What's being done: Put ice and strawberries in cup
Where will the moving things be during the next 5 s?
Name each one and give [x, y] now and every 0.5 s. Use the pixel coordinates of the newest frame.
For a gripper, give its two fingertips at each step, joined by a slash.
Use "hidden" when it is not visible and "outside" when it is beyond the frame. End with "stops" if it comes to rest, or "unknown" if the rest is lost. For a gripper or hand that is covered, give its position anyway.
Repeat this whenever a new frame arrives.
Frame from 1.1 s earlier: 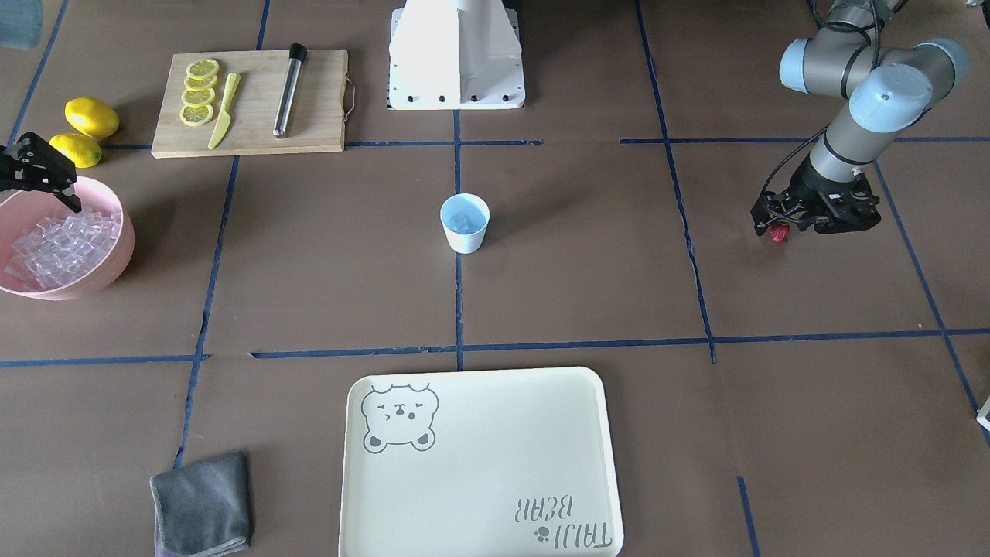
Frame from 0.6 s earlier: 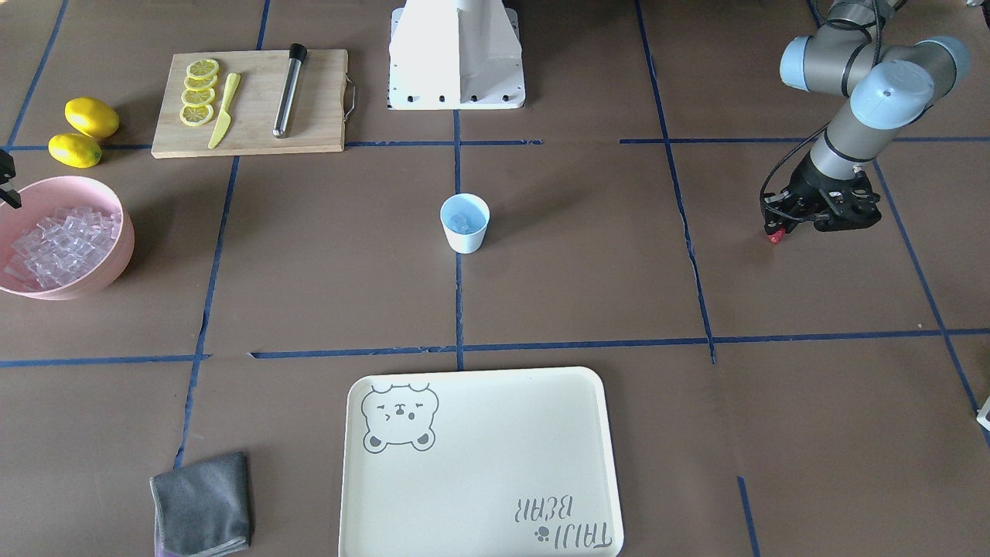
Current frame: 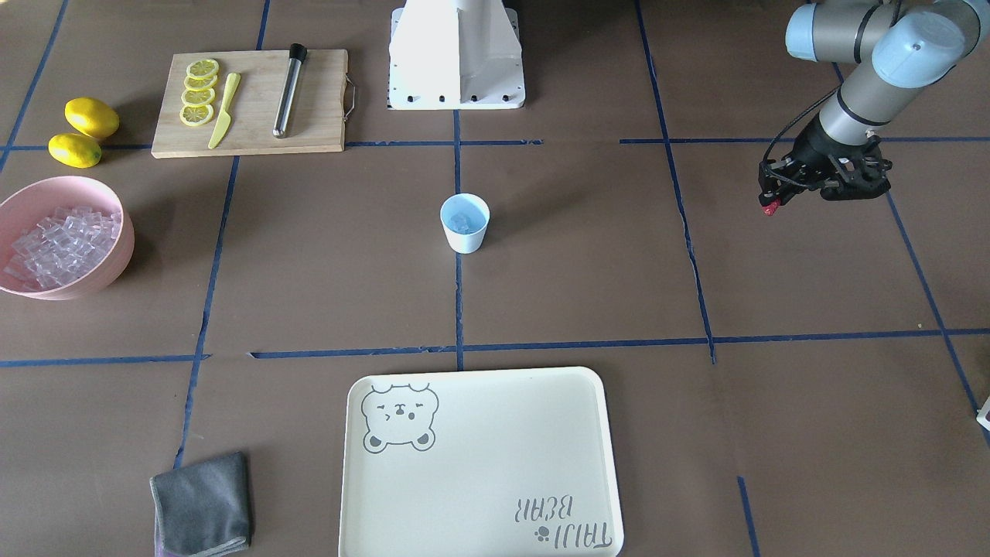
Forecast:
red strawberry: [770, 207] [696, 199] [620, 197] [542, 207] [489, 213] [476, 222] [468, 231] stops
robot's left gripper: [770, 199]/[755, 200] [721, 187]/[705, 189] [606, 188]/[591, 192] [537, 197]/[521, 201] [493, 204]/[477, 208] [476, 203]/[460, 207] [481, 200]/[451, 207] [545, 201]/[491, 208] [678, 200]/[618, 204] [829, 195]/[760, 191] [922, 184]/[850, 187]

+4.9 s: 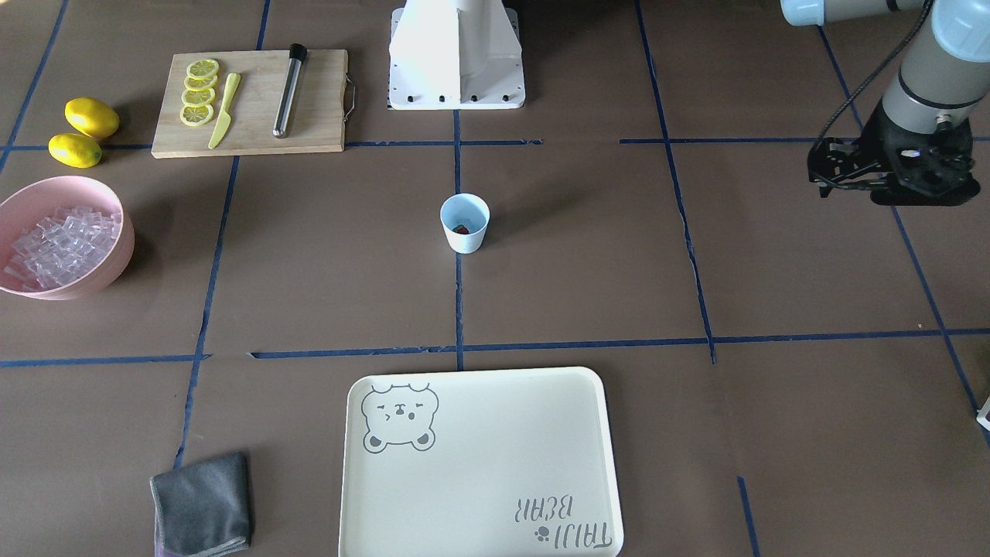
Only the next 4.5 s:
robot's left gripper: [892, 190]/[821, 190] [988, 176]/[919, 179] outside/[984, 194] outside outside outside outside outside stops

